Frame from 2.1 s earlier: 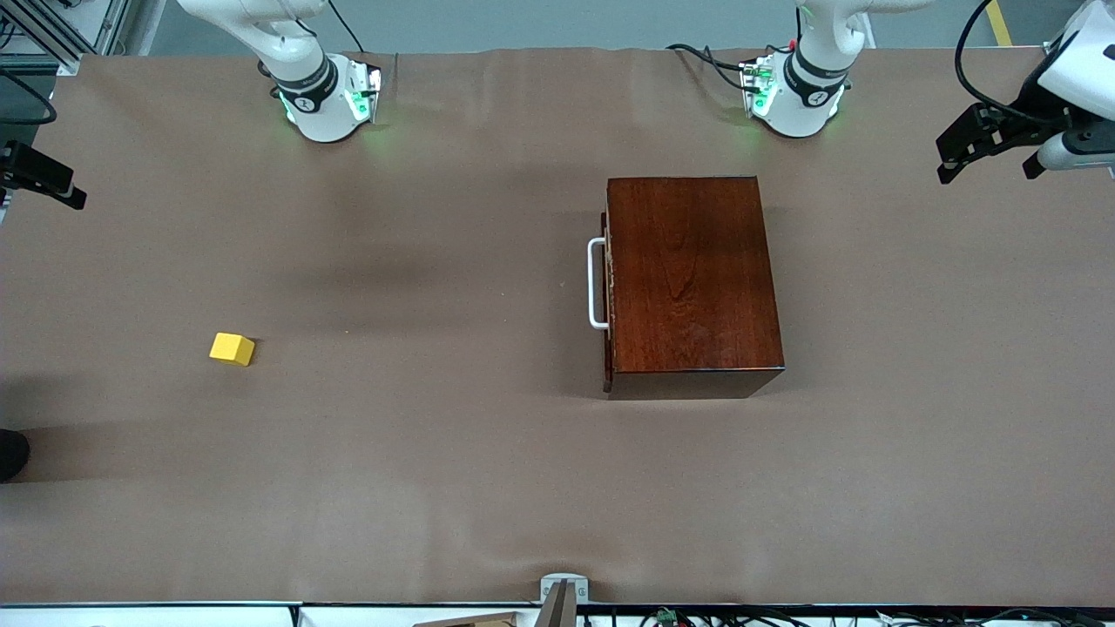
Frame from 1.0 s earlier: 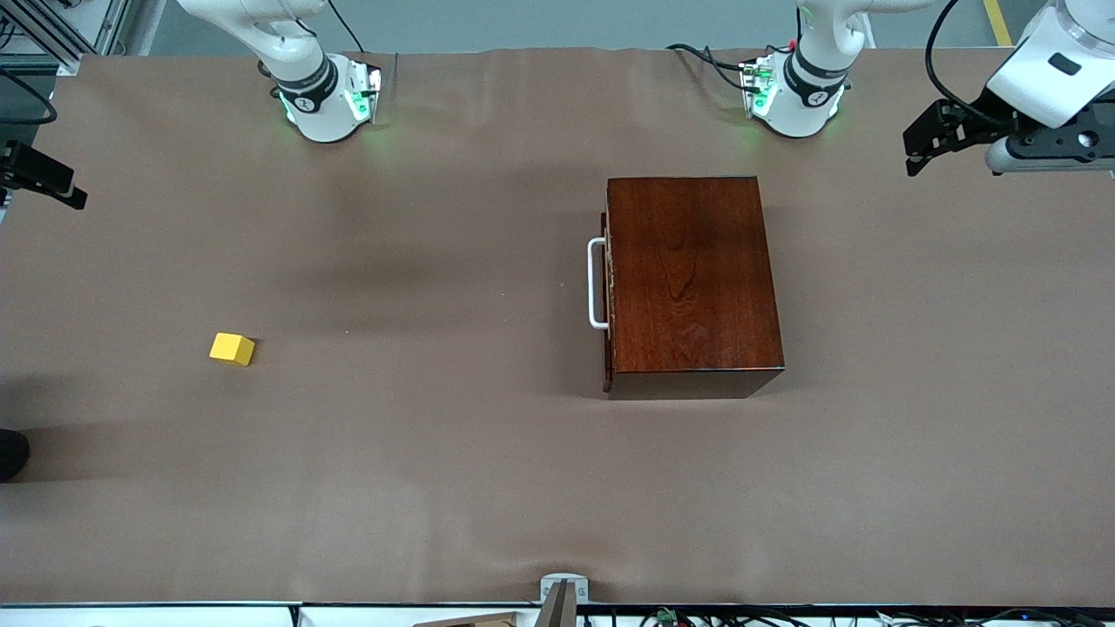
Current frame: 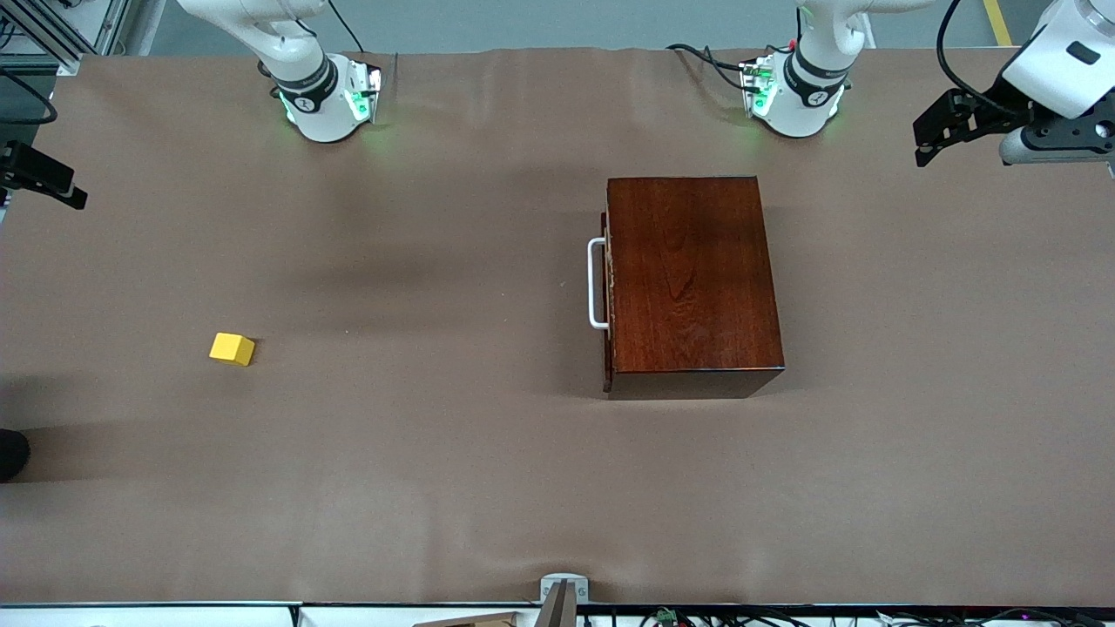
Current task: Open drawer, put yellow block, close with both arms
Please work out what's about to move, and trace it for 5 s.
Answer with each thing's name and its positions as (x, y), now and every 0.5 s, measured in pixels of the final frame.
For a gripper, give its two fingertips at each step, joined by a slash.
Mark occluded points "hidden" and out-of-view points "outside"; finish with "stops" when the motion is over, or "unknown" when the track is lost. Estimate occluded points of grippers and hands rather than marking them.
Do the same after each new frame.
wooden drawer with white handle: (679, 287) (679, 287) (679, 287) (679, 287) (679, 287) (679, 287) (679, 287) (677, 287) (667, 287) (633, 287) (613, 287)
robot's left gripper: (921, 161)/(1001, 159) (909, 170)/(987, 170) (825, 209)/(899, 205) (667, 249)/(734, 251) (545, 257)/(601, 262) (520, 270)/(568, 272) (543, 275)/(590, 271) (551, 283)/(596, 274) (536, 291)/(581, 280) (494, 290)/(541, 280) (477, 290)/(525, 280)

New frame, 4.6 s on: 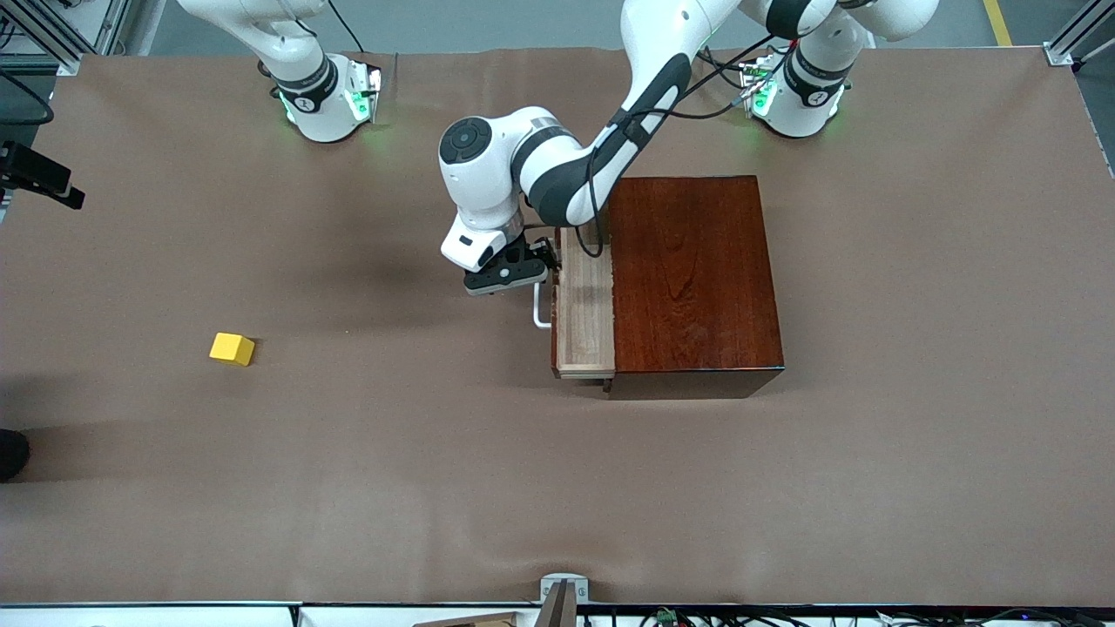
wooden drawer with white handle: (627, 287) (611, 287) (594, 287) (585, 287) stops
robot's left gripper: (492, 290)/(539, 280) (476, 290)/(524, 280) (457, 289)/(505, 280) (453, 287)/(501, 279) (436, 269)/(487, 260) (464, 256)/(519, 240) (592, 250)/(655, 226) (772, 244)/(846, 220) (905, 209)/(988, 192) (964, 186)/(1043, 174) (974, 174)/(1052, 160)
robot's right gripper: (5, 198)/(80, 202) (6, 199)/(80, 203) (18, 225)/(90, 229) (46, 273)/(114, 277) (78, 313)/(141, 317) (104, 332)/(163, 337) (130, 346)/(184, 351) (156, 348)/(207, 353) (176, 347)/(223, 353) (191, 345)/(236, 351) (212, 346)/(238, 350)

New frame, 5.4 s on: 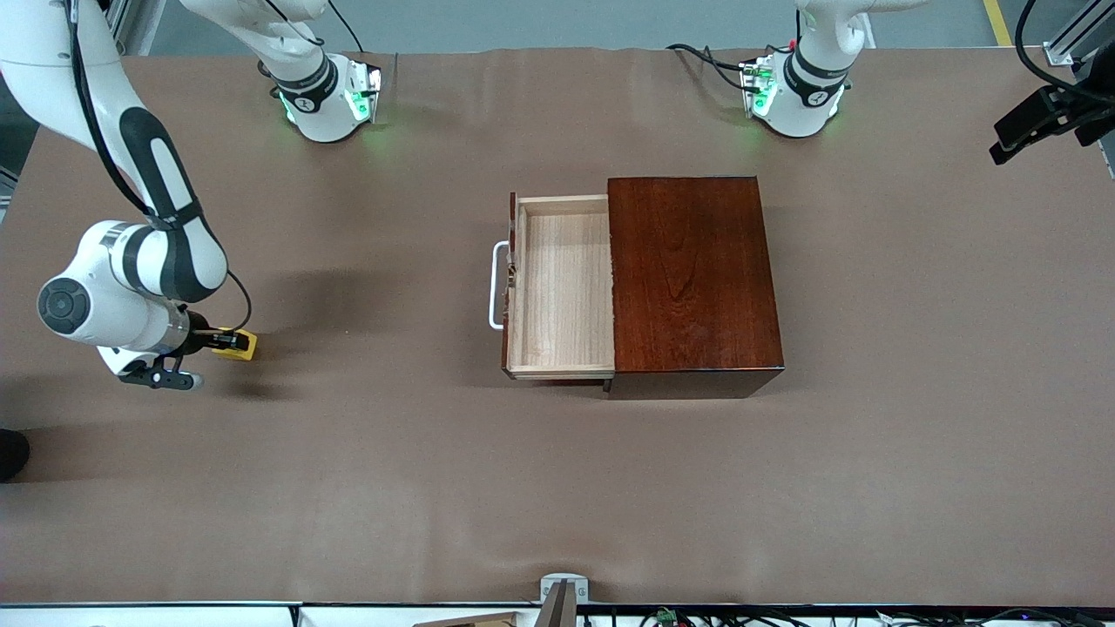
yellow block: (235, 345) (214, 336) (196, 320) (220, 292) (300, 269) (390, 254) (461, 245) (507, 248) (540, 260) (548, 268) (552, 272)
robot's left gripper: (998, 157)/(1077, 139) (1001, 148)/(1080, 129) (992, 149)/(1072, 131) (978, 149)/(1058, 133) (971, 148)/(1052, 133) (961, 152)/(1042, 137) (908, 165)/(986, 150) (796, 174)/(870, 165) (733, 180)/(805, 178) (657, 203)/(722, 204) (628, 225)/(689, 222)
robot's right gripper: (216, 341)/(241, 344) (194, 332)/(221, 336) (168, 323)/(196, 326) (183, 288)/(211, 294) (284, 259)/(312, 274) (370, 246)/(394, 268) (445, 232)/(464, 258) (507, 235)/(516, 264) (537, 252)/(543, 281) (547, 256)/(552, 283) (550, 252)/(556, 289)

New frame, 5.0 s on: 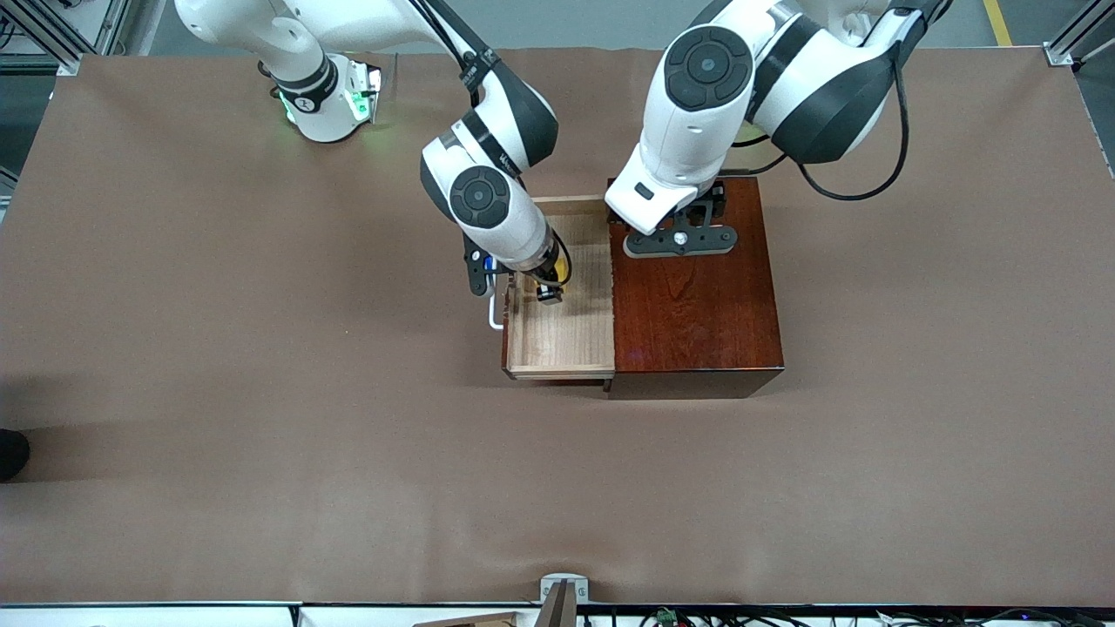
yellow block: (552, 272) (551, 275) (551, 275) (551, 275) (551, 275) (551, 275) (554, 274) (563, 270) (588, 271) hidden hidden
wooden drawer with white handle: (580, 287) (580, 287) (580, 287) (580, 287) (580, 287) (580, 287) (584, 286) (594, 284) (626, 284) (645, 284) (662, 285)
robot's left gripper: (628, 225)/(689, 222) (594, 230)/(651, 220) (534, 244)/(585, 225) (474, 274)/(517, 247) (442, 296)/(476, 267) (446, 308)/(474, 279) (458, 308)/(483, 276) (478, 305)/(501, 269) (504, 310)/(523, 271) (568, 312)/(580, 268) (578, 314)/(590, 269)
robot's right gripper: (550, 252)/(556, 289) (532, 244)/(540, 295) (492, 257)/(496, 313) (446, 267)/(450, 327) (358, 270)/(374, 330) (261, 273)/(292, 326) (171, 271)/(217, 309) (92, 240)/(155, 263) (58, 208)/(130, 219) (51, 208)/(122, 209) (44, 206)/(116, 207)

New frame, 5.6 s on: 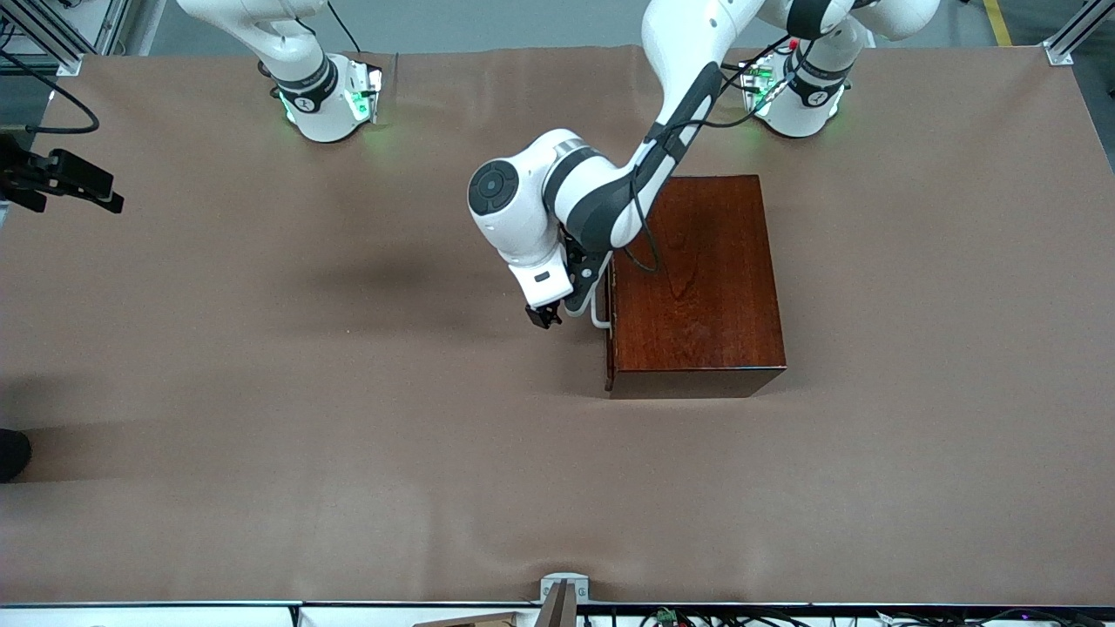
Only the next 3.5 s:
robot's left gripper: (556, 320)/(578, 277) (584, 321)/(627, 281) (730, 318)/(790, 287) (848, 305)/(917, 283) (935, 264)/(1010, 254) (944, 223)/(1018, 217) (943, 214)/(1018, 208) (938, 210)/(1013, 206)

